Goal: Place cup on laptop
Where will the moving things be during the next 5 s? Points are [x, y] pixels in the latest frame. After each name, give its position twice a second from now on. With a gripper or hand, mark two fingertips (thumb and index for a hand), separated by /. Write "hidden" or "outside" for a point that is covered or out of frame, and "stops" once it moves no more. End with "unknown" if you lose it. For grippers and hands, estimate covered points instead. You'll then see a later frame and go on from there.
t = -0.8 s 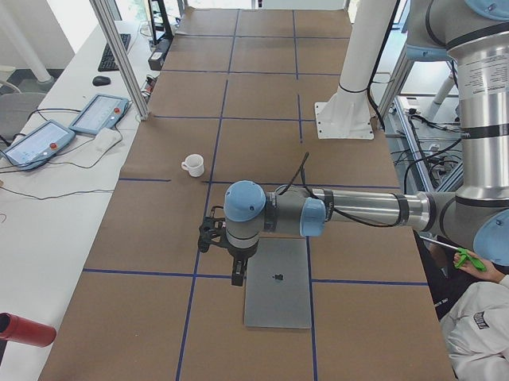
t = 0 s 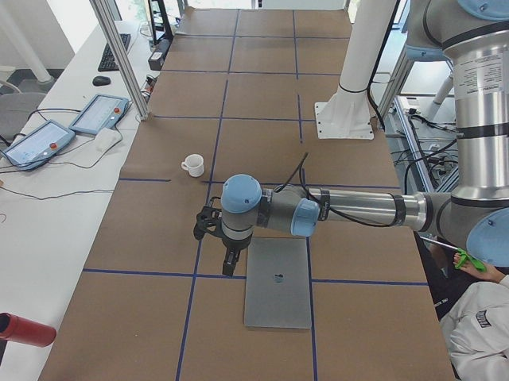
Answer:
white cup: [193, 165] hidden hidden [193, 165] [193, 165] [193, 165] [191, 162] [188, 158] [188, 159] [215, 192] [243, 228]
robot gripper: [227, 275]/[229, 271] [204, 227]/[205, 223] [185, 185]/[186, 181] [178, 162]/[180, 159] [180, 167]/[181, 164] [181, 172]/[183, 168] [179, 168]/[180, 165] [176, 164]/[177, 161] [175, 165]/[176, 163] [199, 197]/[200, 195] [226, 232]/[227, 229]
human hand on the left: outside outside outside outside outside [454, 260]/[449, 256] [456, 263]/[451, 258] [458, 265]/[453, 261] [457, 267]/[452, 263] stops

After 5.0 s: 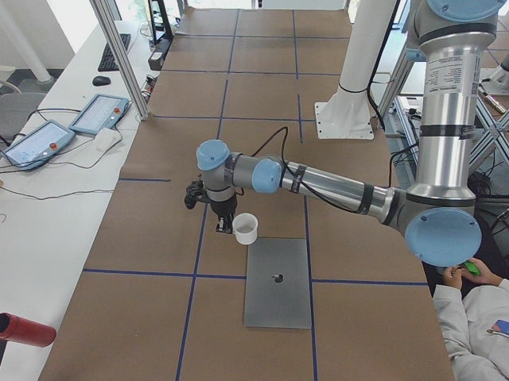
white cup: [244, 229] [258, 260] [269, 281] [273, 279] stops
robot gripper: [227, 233]/[227, 230] [241, 269]/[242, 266] [253, 293]/[253, 290] [258, 292]/[258, 288] [261, 290]/[262, 286] [259, 282]/[260, 278] [258, 278]/[258, 273] [257, 292]/[257, 287] [255, 297]/[256, 292] [253, 293]/[254, 287] [253, 293]/[254, 287]

